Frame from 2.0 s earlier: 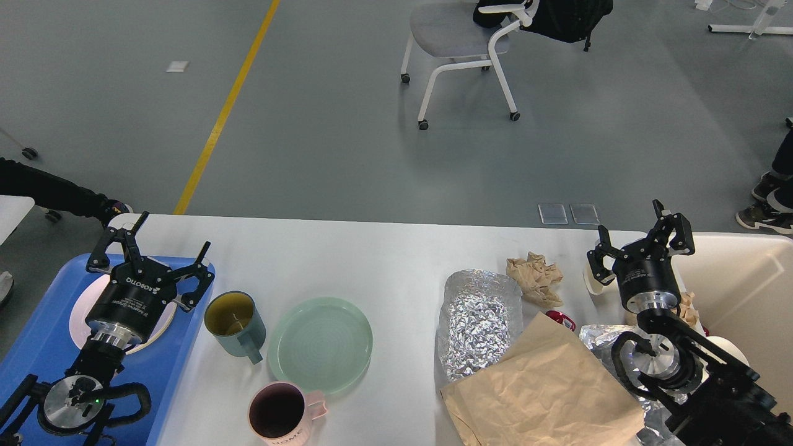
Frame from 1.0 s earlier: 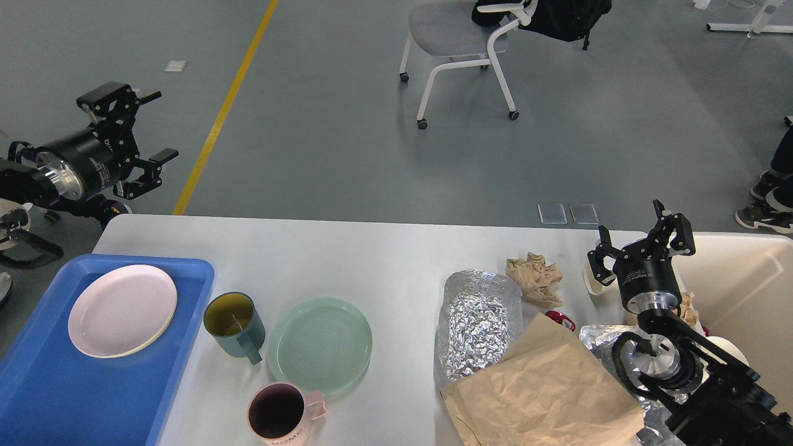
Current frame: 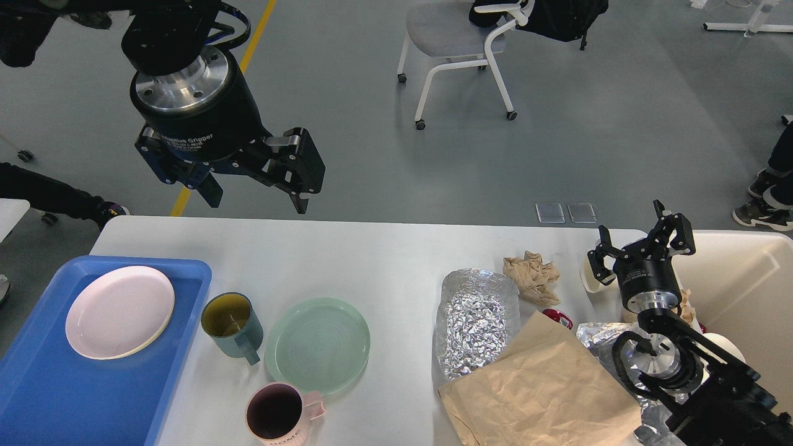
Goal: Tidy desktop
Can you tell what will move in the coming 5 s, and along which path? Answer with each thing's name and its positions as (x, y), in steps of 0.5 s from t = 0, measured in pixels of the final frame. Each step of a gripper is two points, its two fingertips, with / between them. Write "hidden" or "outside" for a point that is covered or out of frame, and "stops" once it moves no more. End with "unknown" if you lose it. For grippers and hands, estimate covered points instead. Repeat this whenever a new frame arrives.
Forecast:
teal mug: (235, 326) (235, 326) (235, 326) (235, 326) (235, 326) (235, 326) (235, 326) (242, 329) (211, 288) (181, 247) (152, 243)
robot's left gripper: (299, 194)/(224, 187) (291, 228)/(207, 227) (240, 258)/(168, 269) (187, 290)/(129, 313) (207, 290)/(156, 314) (223, 315)/(172, 336) (223, 328)/(194, 341) (217, 334)/(217, 334) (206, 334)/(206, 334) (152, 253)/(152, 253) (132, 246)/(132, 246)

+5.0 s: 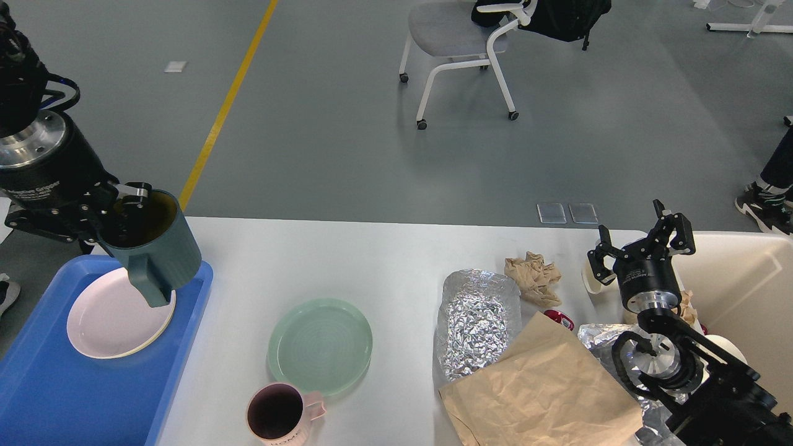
teal mug: (151, 243) (58, 319) (22, 376) (26, 381) (15, 398) (25, 398) stops
robot's left gripper: (130, 246)/(130, 246) (27, 323)/(27, 323) outside outside outside (7, 383)/outside outside (95, 230)/(23, 244) (253, 225)/(179, 231) (289, 251)/(217, 262) (268, 356)/(207, 365)

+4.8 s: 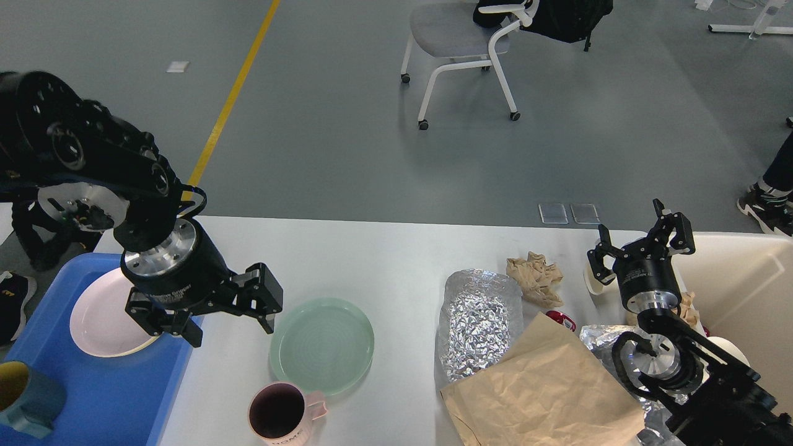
pink HOME mug: (284, 415) (284, 415) (284, 415) (284, 415) (284, 414) (272, 393) (262, 336) (224, 288) (155, 320) (116, 364) (107, 384)
robot's left gripper: (271, 316)/(205, 328) (271, 390)/(215, 394) (278, 407)/(226, 406) (273, 411)/(238, 410) (259, 414)/(257, 414) (255, 410)/(255, 410) (225, 322)/(225, 322) (215, 292)/(215, 292) (125, 318)/(125, 318) (65, 390)/(65, 390) (71, 393)/(70, 393)

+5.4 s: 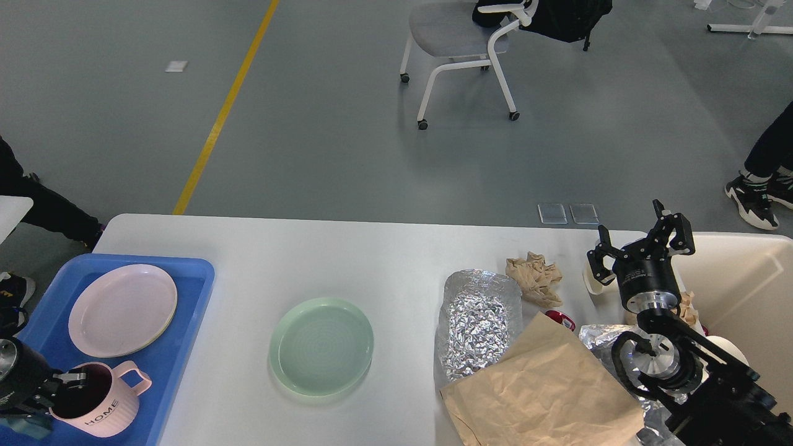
pink HOME mug: (99, 399) (112, 387) stops
robot's left gripper: (75, 407)/(66, 410) (105, 382)/(49, 406) (87, 340)/(24, 363) (176, 234)/(106, 245) (270, 217)/(195, 222) (282, 257)/(220, 266) (299, 309)/(256, 336) (305, 349)/(263, 374) (298, 358)/(259, 383) (291, 356)/(267, 373) (283, 367)/(273, 375)

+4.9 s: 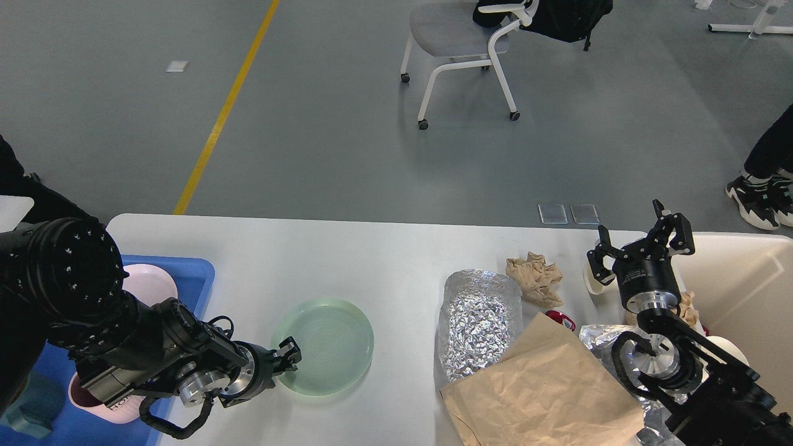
pale green plate: (321, 348) (324, 348) (324, 340) (313, 291) (291, 244) (219, 221) (164, 251) (115, 279) (107, 300) (123, 310) (123, 310)
robot's left gripper: (284, 366)/(272, 376) (281, 373)/(279, 375) (275, 371)/(275, 371) (263, 309)/(263, 309) (247, 264)/(247, 264) (140, 239)/(140, 239) (74, 271)/(74, 271) (57, 310)/(57, 310) (46, 322)/(42, 326) (70, 299)/(25, 334) (58, 189)/(34, 236)

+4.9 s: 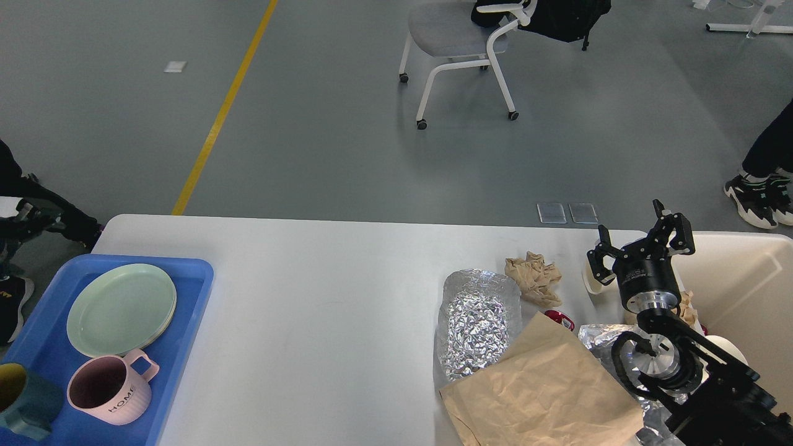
robot's left gripper: (53, 214)/(17, 257) (120, 143)/(140, 192) (168, 137)/(211, 173) (159, 191)/(210, 219) (149, 192)/(201, 219) (148, 189)/(199, 216) (166, 198)/(216, 222) (174, 206)/(225, 225) (188, 207)/(237, 228) (191, 204)/(239, 226) (191, 198)/(238, 222)

